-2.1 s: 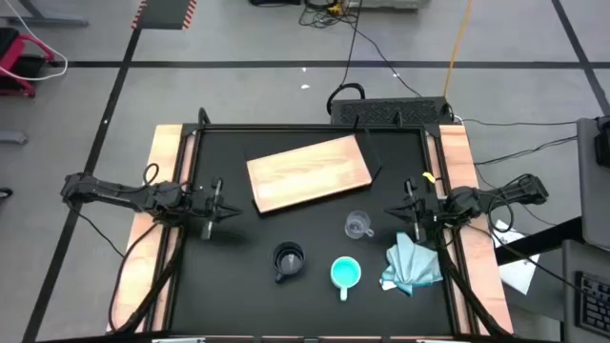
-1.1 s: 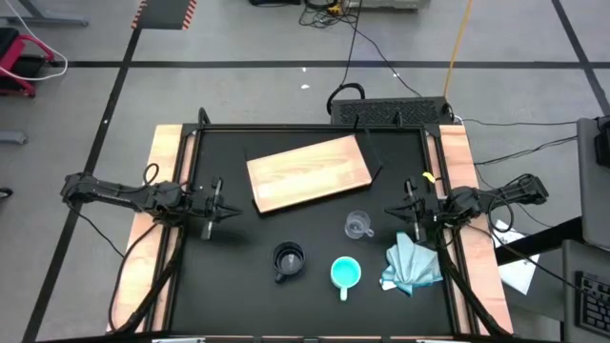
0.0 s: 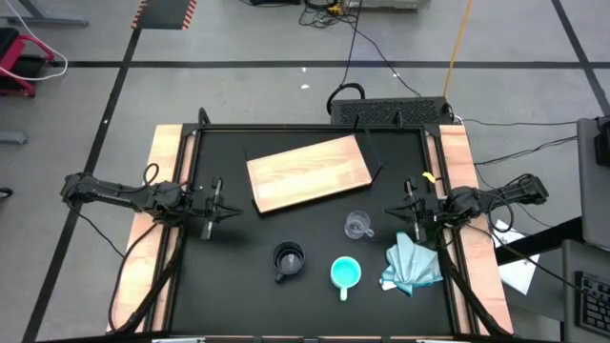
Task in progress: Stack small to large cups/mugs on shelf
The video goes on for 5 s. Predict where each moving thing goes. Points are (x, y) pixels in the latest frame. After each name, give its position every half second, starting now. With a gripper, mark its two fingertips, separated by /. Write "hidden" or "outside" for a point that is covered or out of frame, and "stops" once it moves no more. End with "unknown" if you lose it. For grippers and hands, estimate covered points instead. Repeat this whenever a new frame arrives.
right gripper: (384, 210)/(384, 212) (384, 210)/(384, 212) (384, 210)/(384, 212) (384, 210)/(384, 212) (385, 210)/(385, 212) (366, 220)/(366, 222) (346, 230)/(347, 232) (328, 237)/(329, 239) (309, 243)/(311, 245) (295, 242)/(305, 250) (289, 243)/(306, 258)

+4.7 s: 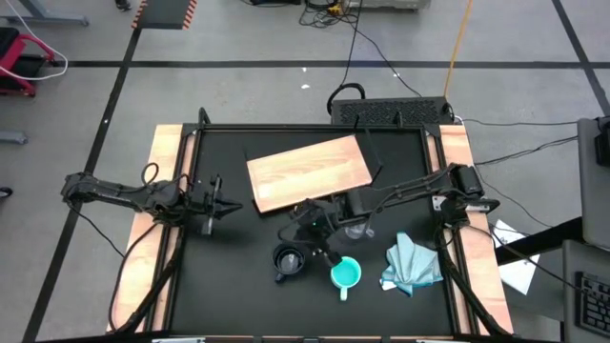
dark navy mug: (289, 261) (289, 261) (289, 261) (289, 261) (288, 261) (288, 262) (288, 261) (287, 258) (288, 244) (291, 224) (291, 220)
right gripper: (291, 240)/(306, 252) (288, 246)/(306, 262) (288, 252)/(306, 267) (288, 257)/(305, 271) (290, 261)/(303, 272) (293, 266)/(300, 271) (295, 268)/(298, 271) (295, 264)/(298, 267) (296, 249)/(300, 252) (299, 230)/(303, 233) (299, 225)/(303, 228)

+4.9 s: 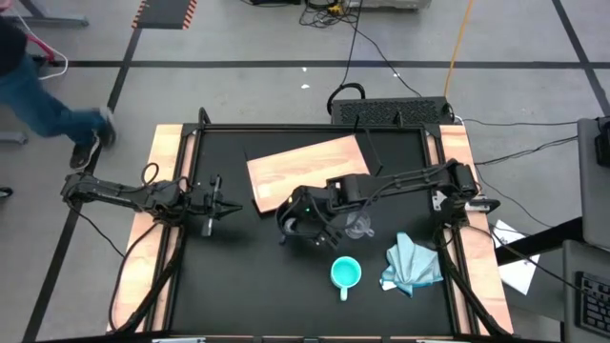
dark navy mug: (292, 221) (288, 214) (287, 189) (286, 175) (286, 168) (284, 168) (284, 173) (286, 177) (286, 182) stops
right gripper: (299, 227)/(303, 230) (296, 219)/(300, 222) (295, 191)/(299, 194) (294, 177)/(298, 180) (294, 171)/(297, 174) (291, 172)/(294, 176) (291, 177)/(294, 181) (293, 182)/(295, 186) (293, 185)/(296, 189) (288, 181)/(299, 192) (284, 180)/(296, 194)

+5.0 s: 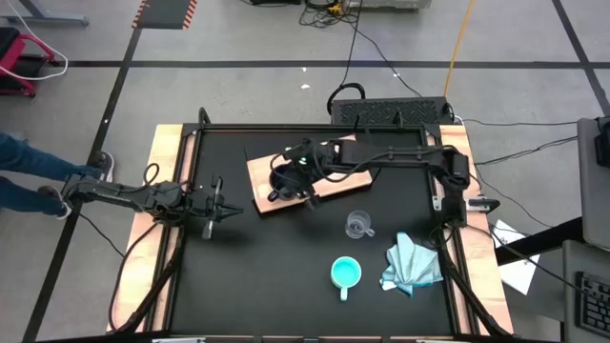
right gripper: (284, 180)/(296, 194) (291, 212)/(299, 226) (314, 223)/(317, 233) (339, 233)/(343, 243) (361, 234)/(365, 243) (372, 232)/(376, 241) (369, 234)/(374, 243) (351, 240)/(357, 250) (341, 246)/(350, 257) (337, 250)/(350, 260) (336, 255)/(349, 266)

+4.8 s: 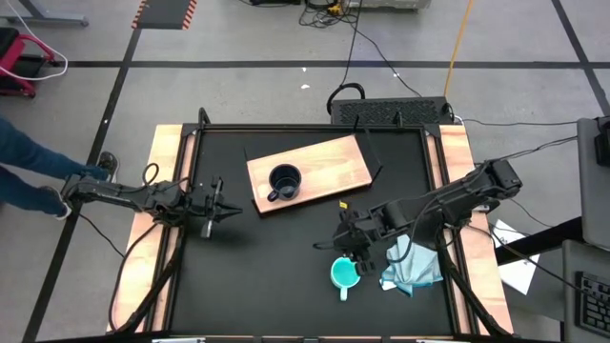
turquoise mug: (345, 274) (345, 274) (345, 274) (347, 274) (348, 273) (348, 269) (357, 263) (363, 262) (361, 260) (352, 237) (342, 200)
right gripper: (336, 252)/(350, 263) (335, 259)/(348, 270) (337, 258)/(347, 269) (340, 260)/(346, 266) (342, 259)/(345, 262) (345, 251)/(348, 254) (356, 243)/(358, 247) (364, 242)/(366, 246) (364, 239)/(365, 243) (357, 217)/(358, 220) (347, 181)/(348, 184)

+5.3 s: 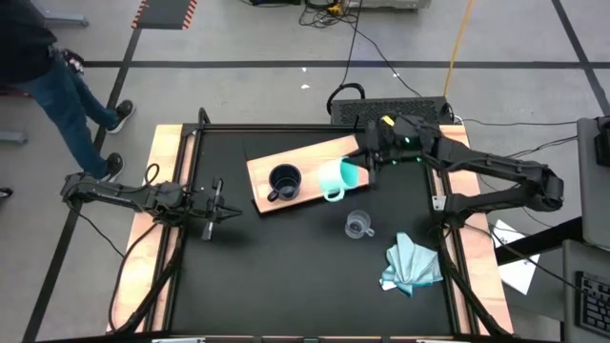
turquoise mug: (338, 177) (335, 161) (332, 164) (328, 165) (323, 168) (321, 172) (319, 177) stops
right gripper: (341, 159)/(343, 162) (336, 146)/(338, 149) (331, 148)/(333, 151) (325, 149)/(327, 153) (320, 152)/(322, 156) (318, 157)/(320, 161) (315, 161)/(317, 165) stops

